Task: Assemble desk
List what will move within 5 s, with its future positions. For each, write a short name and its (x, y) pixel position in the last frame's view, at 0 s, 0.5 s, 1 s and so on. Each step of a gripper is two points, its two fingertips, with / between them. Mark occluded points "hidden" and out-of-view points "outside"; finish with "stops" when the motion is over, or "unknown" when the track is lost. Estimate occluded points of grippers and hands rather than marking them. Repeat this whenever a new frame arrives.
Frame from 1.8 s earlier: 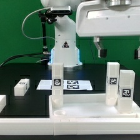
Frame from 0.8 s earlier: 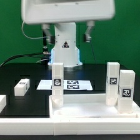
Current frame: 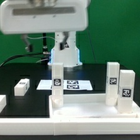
white desk leg: (22, 87) (22, 87) (22, 87) (22, 87) (22, 87) (22, 87) (22, 87) (21, 87) (21, 81) (19, 73) (14, 67)
gripper: (34, 51)/(60, 50) (20, 58)/(44, 57) (9, 68)/(31, 66) (6, 70)/(28, 68) (6, 80)/(25, 80) (6, 82)/(25, 82) (8, 87)/(27, 88) (14, 87)/(22, 87) (14, 86)/(22, 87) (12, 65)/(21, 65) (11, 65)/(21, 66)

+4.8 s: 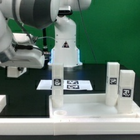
white desk leg: (16, 69) (11, 65) (12, 61) (39, 60) (55, 65) (58, 73) (59, 84) (60, 88) (60, 90) stops
white desk top with legs: (93, 106) (93, 106) (93, 106) (93, 106) (93, 106) (93, 106) (93, 106) (94, 106) (92, 106) (91, 106) (90, 106)
gripper: (10, 70)/(19, 70) outside/(8, 52) (1, 52)/(13, 52) (48, 46)/(60, 46) (49, 49)/(61, 49) (56, 60)/(68, 60) (54, 66)/(67, 67) (56, 72)/(68, 73) (57, 75)/(69, 76) (55, 75)/(67, 76) (53, 75)/(69, 76)

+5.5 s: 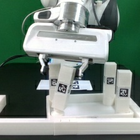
white desk leg: (63, 89) (63, 89) (63, 89) (63, 89) (63, 89) (63, 89) (61, 89) (58, 90) (55, 92) stops
gripper: (47, 74)/(75, 77) (47, 74)/(75, 77) (46, 62)/(75, 63) (45, 64)/(73, 65) (49, 67)/(77, 68) (50, 76)/(76, 78) (58, 76)/(69, 78) (54, 77)/(62, 79) (53, 80)/(53, 82) (55, 79)/(59, 83) (56, 79)/(74, 82)

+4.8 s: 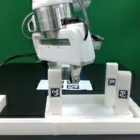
white desk leg: (55, 92) (55, 92) (55, 92) (55, 93) (56, 93) (57, 93) (58, 93) (59, 93) (60, 93) stops
white desk top with legs: (90, 108) (90, 108) (91, 108) (91, 108) (93, 108) (93, 108) (94, 108) (95, 108) stops
gripper: (59, 78)/(74, 82) (50, 80)/(73, 80) (43, 81)/(69, 79) (50, 80)/(62, 80) (56, 80)/(61, 82) (60, 80)/(62, 84) (49, 80)/(68, 82) (47, 84)/(75, 82) (54, 84)/(66, 83) (59, 82)/(64, 84) (62, 81)/(61, 84)

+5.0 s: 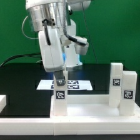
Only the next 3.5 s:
gripper: (62, 81)/(61, 84) (54, 82)/(69, 85) (46, 83)/(72, 83) (51, 85)/(66, 84) (54, 83)/(60, 85) (58, 83)/(55, 86) (58, 82)/(54, 86) (61, 74)/(52, 79)

